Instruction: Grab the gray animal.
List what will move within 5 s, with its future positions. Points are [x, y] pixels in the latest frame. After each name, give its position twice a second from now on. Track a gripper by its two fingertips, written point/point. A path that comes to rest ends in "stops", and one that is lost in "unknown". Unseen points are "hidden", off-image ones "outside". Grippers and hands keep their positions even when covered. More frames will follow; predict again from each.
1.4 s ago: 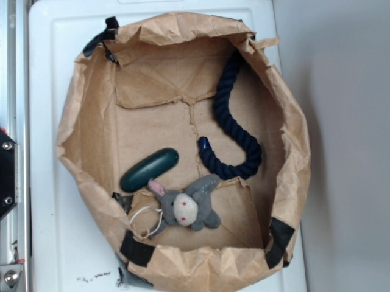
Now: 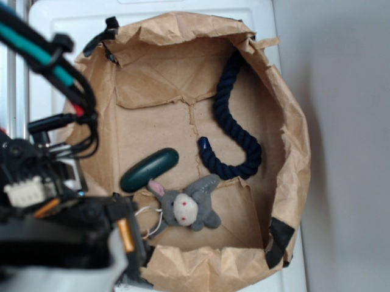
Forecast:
gray plush animal: [187, 206] [187, 206] [187, 206] [187, 206] [187, 206] [187, 206] [187, 206] [187, 206] [187, 206] [190, 204] [202, 195]
black robot gripper: [72, 186]/[64, 255] [126, 180]/[120, 248] [214, 149]/[208, 213] [245, 143]/[240, 201] [264, 139]/[259, 193] [251, 143]/[245, 195] [211, 129]/[205, 175] [200, 144]/[194, 187] [192, 167]/[186, 206] [190, 186]/[183, 219] [202, 178]/[197, 205]

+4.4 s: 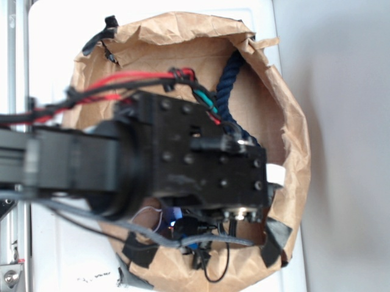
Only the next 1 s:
gray plush animal: [187, 206] [200, 197] [212, 188]
black robot gripper: [187, 187]/[180, 221] [200, 179]/[194, 208] [212, 171]/[208, 194]

